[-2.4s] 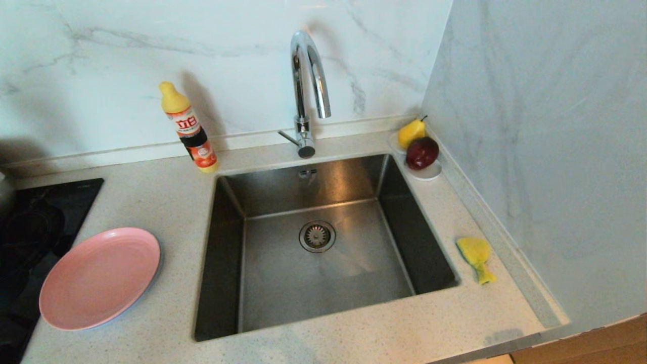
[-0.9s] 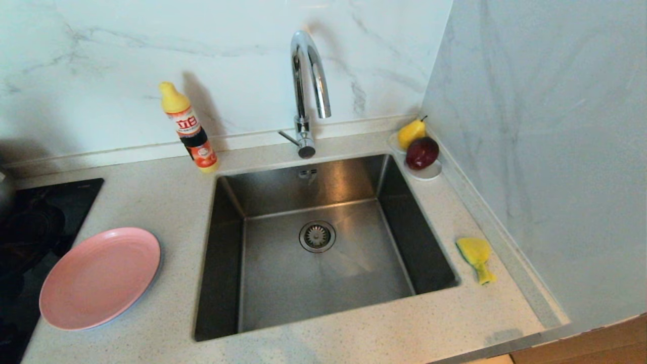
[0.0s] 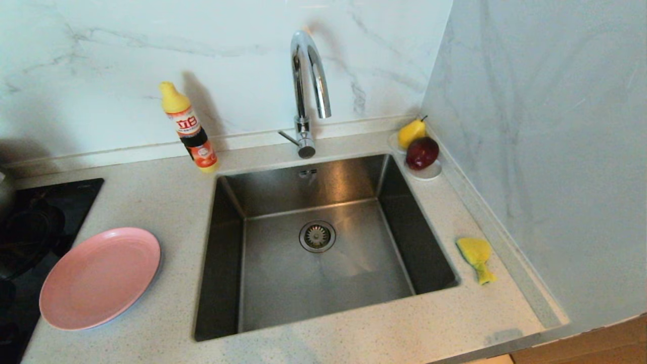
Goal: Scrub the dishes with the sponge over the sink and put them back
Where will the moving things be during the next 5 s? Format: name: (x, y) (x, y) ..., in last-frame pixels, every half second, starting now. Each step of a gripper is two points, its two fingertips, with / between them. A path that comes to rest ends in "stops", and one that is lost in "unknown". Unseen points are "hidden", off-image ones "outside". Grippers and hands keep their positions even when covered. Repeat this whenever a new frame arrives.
blue bowl: hidden hidden hidden (15, 251) (60, 239) (86, 242) (94, 244) (101, 246) stops
robot's left gripper: outside outside outside outside (37, 262)/(37, 262) (63, 263)/(64, 262) (79, 265)/(80, 265) (76, 265)/(77, 264) (64, 267)/(86, 255) (39, 222)/(78, 200) (81, 130)/(82, 130)

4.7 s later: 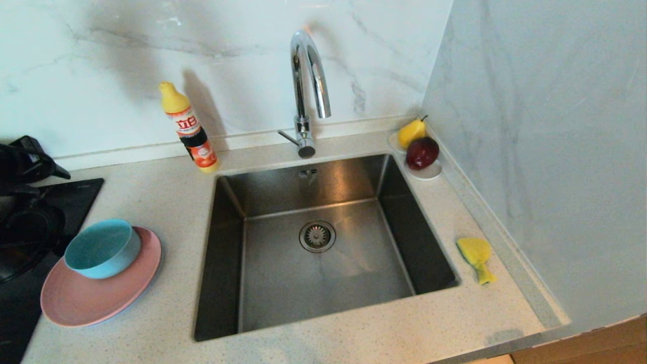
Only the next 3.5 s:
robot's left gripper: (36, 191)/(65, 175) (113, 110)/(114, 110) (111, 105)/(112, 105) outside outside outside stops

